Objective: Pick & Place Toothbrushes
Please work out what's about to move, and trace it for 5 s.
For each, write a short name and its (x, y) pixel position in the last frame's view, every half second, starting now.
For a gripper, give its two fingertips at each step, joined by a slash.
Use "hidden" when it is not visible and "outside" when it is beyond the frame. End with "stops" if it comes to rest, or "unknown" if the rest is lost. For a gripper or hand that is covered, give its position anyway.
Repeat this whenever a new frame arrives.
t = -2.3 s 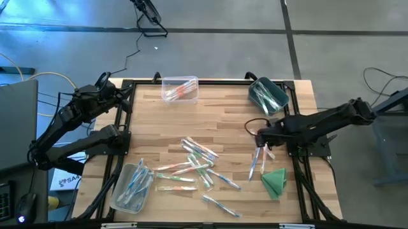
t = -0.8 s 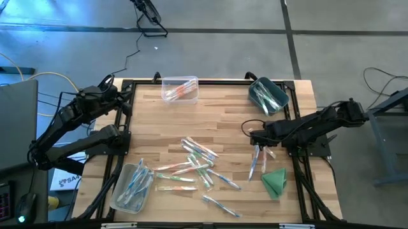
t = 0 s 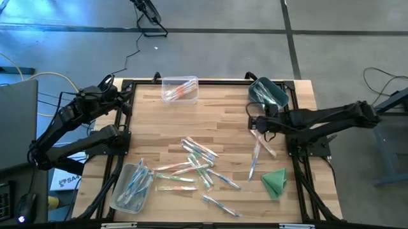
wrapped orange toothbrush: (258, 140) (250, 120) (243, 100) (242, 88) (242, 84) (235, 83) (225, 85) (223, 87) (222, 89) (221, 91) (221, 93)
robot's left gripper: (133, 91)/(133, 91) (133, 89)/(133, 89) (150, 99)/(150, 99) (163, 98)/(163, 98) (175, 94)/(175, 94) (181, 92)/(181, 92) (184, 91)/(184, 91) (201, 98)/(201, 98) (212, 99)/(212, 100) (213, 96)/(214, 101) (216, 100)/(217, 105)
robot's right gripper: (254, 121)/(255, 121) (245, 95)/(246, 95) (243, 79)/(244, 79) (241, 72)/(242, 72) (241, 70)/(242, 70) (237, 69)/(237, 69) (224, 72)/(224, 71) (221, 73)/(221, 73) (220, 75)/(220, 74) (218, 79)/(218, 79) (217, 80)/(218, 79)

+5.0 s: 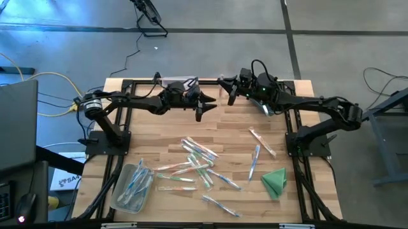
wrapped orange toothbrush: (221, 93) (219, 96) (219, 96) (219, 96) (219, 96) (219, 94) (210, 82) (197, 79) (189, 81) (184, 84) (181, 87)
robot's left gripper: (216, 100)/(217, 105) (223, 100)/(223, 104) (223, 101)/(223, 103) (223, 102)/(223, 102) (223, 101)/(223, 102) (222, 101)/(222, 101) (214, 90)/(214, 90) (197, 85)/(197, 86) (186, 91)/(186, 92) (178, 85)/(178, 86) (176, 91)/(177, 92)
robot's right gripper: (217, 80)/(218, 79) (216, 84)/(216, 83) (216, 84)/(216, 83) (216, 84)/(216, 83) (215, 85)/(216, 83) (219, 91)/(220, 84) (240, 81)/(242, 74) (245, 75)/(249, 69) stops

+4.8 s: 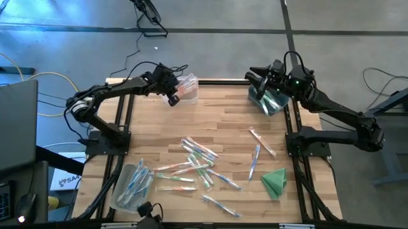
robot's left gripper: (177, 90)/(177, 90) (177, 92)/(177, 93) (175, 90)/(177, 93) (179, 79)/(182, 82) (186, 86)/(186, 86) (183, 91)/(183, 91) (173, 88)/(173, 88) (163, 88)/(163, 88) stops
robot's right gripper: (245, 74)/(249, 69) (245, 74)/(249, 69) (245, 74)/(249, 69) (245, 75)/(249, 69) (245, 75)/(249, 69) (245, 75)/(249, 69) (245, 75)/(249, 69) (245, 77)/(249, 71) (242, 92)/(244, 88) (245, 113)/(250, 110) (247, 124)/(253, 122)

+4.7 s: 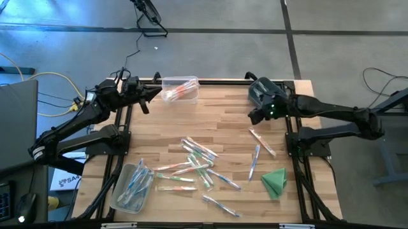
wrapped orange toothbrush: (263, 142) (263, 142) (263, 142) (263, 142) (262, 143) (262, 143) (261, 143) (255, 139) (247, 131) (231, 109) (225, 93)
robot's left gripper: (162, 88)/(162, 88) (162, 88)/(162, 88) (162, 88)/(162, 88) (162, 88)/(162, 88) (162, 89)/(162, 89) (162, 88)/(162, 88) (162, 88)/(162, 88) (162, 88)/(162, 88) (162, 89)/(162, 89) (162, 88)/(162, 88) (175, 77)/(175, 77)
robot's right gripper: (248, 116)/(253, 114) (246, 128)/(252, 125) (252, 135)/(258, 132) (252, 135)/(258, 132) (251, 133)/(256, 129) (251, 136)/(255, 132) (251, 135)/(252, 134) (251, 132)/(251, 132) (238, 115)/(238, 115) (226, 97)/(226, 97) (225, 77)/(226, 77)

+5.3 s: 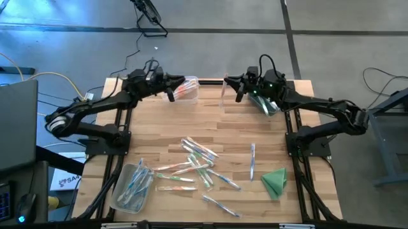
wrapped orange toothbrush: (224, 90) (214, 89) (208, 92) (207, 94) (207, 95) (207, 95) (207, 96) (205, 91) (196, 84) (182, 77) (177, 77)
robot's left gripper: (185, 77)/(185, 79) (194, 83)/(194, 87) (199, 93)/(200, 97) (202, 99)/(203, 102) (205, 100)/(206, 103) (209, 99)/(210, 103) (210, 101)/(210, 101) (210, 101)/(210, 101) (199, 87)/(199, 88) (181, 76)/(181, 77) (177, 77)/(177, 78)
robot's right gripper: (224, 78)/(224, 78) (215, 78)/(215, 78) (209, 82)/(209, 82) (208, 86)/(208, 85) (207, 87)/(208, 86) (207, 87)/(208, 86) (207, 87)/(207, 87) (207, 92)/(208, 87) (227, 83)/(228, 75) (228, 82)/(230, 73) (228, 79)/(231, 71)

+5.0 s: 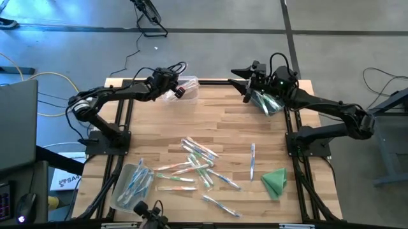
wrapped orange toothbrush: (177, 77) (178, 81) (181, 86) stops
robot's left gripper: (177, 77)/(177, 78) (177, 81)/(178, 82) (177, 82)/(181, 86) (179, 82)/(183, 85) (180, 78)/(184, 81) (183, 82)/(186, 86) (185, 85)/(188, 89) stops
robot's right gripper: (228, 79)/(231, 71) (228, 80)/(231, 71) (228, 80)/(231, 72) (228, 80)/(231, 72) (228, 80)/(231, 72) (228, 98)/(231, 95) (234, 127)/(239, 125) (248, 137)/(257, 137) (250, 146)/(260, 146) (247, 150)/(257, 149) (248, 150)/(252, 150)

